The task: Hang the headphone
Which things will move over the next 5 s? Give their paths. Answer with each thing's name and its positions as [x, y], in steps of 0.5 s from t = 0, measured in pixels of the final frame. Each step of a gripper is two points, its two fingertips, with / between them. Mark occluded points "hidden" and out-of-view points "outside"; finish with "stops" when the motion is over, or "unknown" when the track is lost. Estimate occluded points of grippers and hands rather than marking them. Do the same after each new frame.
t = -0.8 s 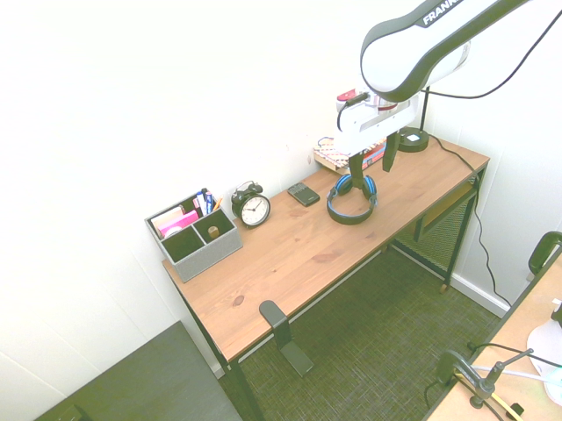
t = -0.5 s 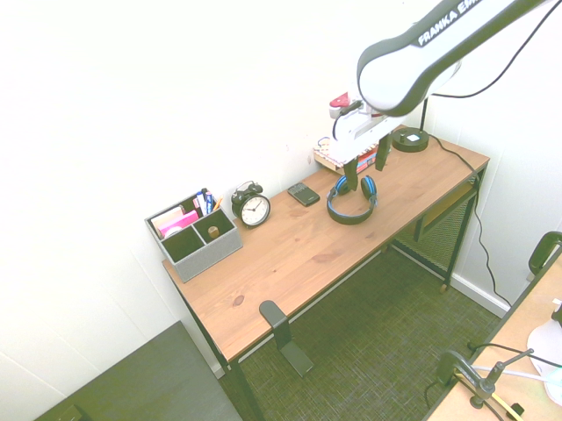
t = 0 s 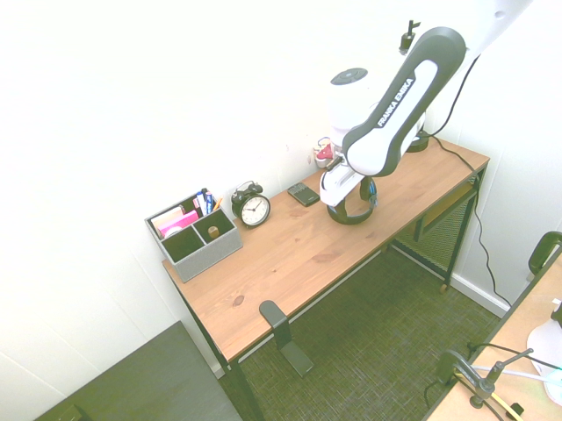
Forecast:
black and blue headphones: [352, 199] [352, 199] [352, 199] [352, 199] [359, 196] [370, 194] [342, 239] [333, 326] [321, 358] hidden hidden
robot gripper: [343, 219]/[367, 201] [333, 225]/[351, 207] [330, 224]/[347, 208] [334, 224]/[345, 213] [341, 220]/[347, 212] [347, 216]/[353, 210] [313, 275]/[319, 268] [303, 353]/[309, 346] [296, 383]/[302, 375] [289, 378]/[295, 372] [281, 372]/[292, 363]

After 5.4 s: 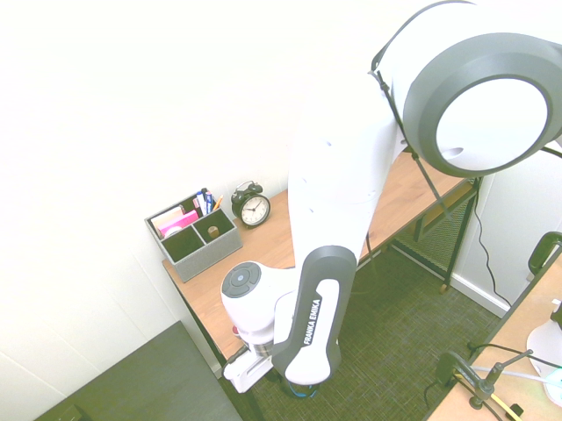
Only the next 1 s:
robot gripper: [273, 373]/[297, 353] [272, 334]/[301, 310] [271, 295]/[306, 268]

